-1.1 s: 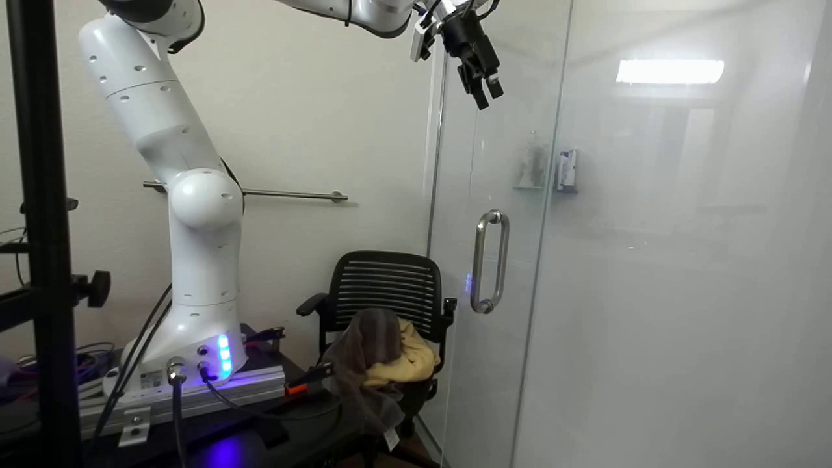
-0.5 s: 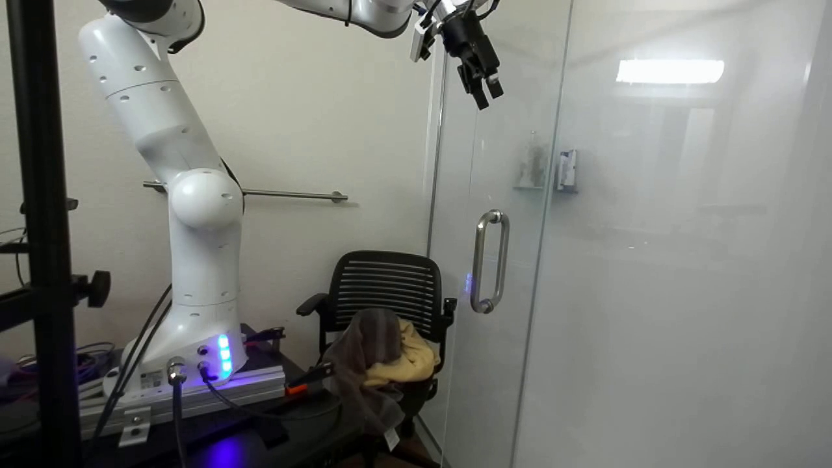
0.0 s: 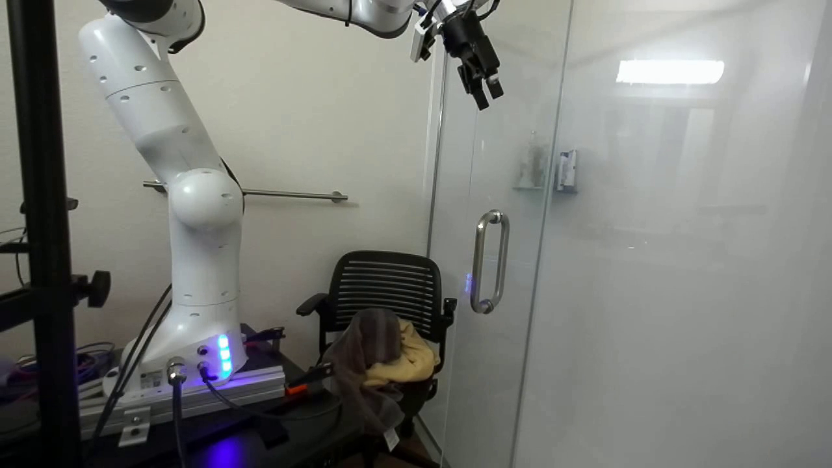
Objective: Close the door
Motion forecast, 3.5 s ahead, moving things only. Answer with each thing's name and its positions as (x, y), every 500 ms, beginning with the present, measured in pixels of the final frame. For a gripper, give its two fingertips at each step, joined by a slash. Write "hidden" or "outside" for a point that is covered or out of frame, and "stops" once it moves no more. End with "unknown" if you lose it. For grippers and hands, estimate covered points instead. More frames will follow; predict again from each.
glass shower door with metal handle: (646, 235) (648, 235) (649, 235) (650, 235) (651, 235) (653, 235) (662, 235) (676, 235)
black two-finger gripper: (484, 107)/(498, 95) (485, 109)/(500, 98) (487, 111)/(503, 101) (490, 106)/(507, 95) (496, 85)/(513, 71) (503, 64)/(520, 47) (514, 69)/(537, 55) (511, 106)/(541, 101)

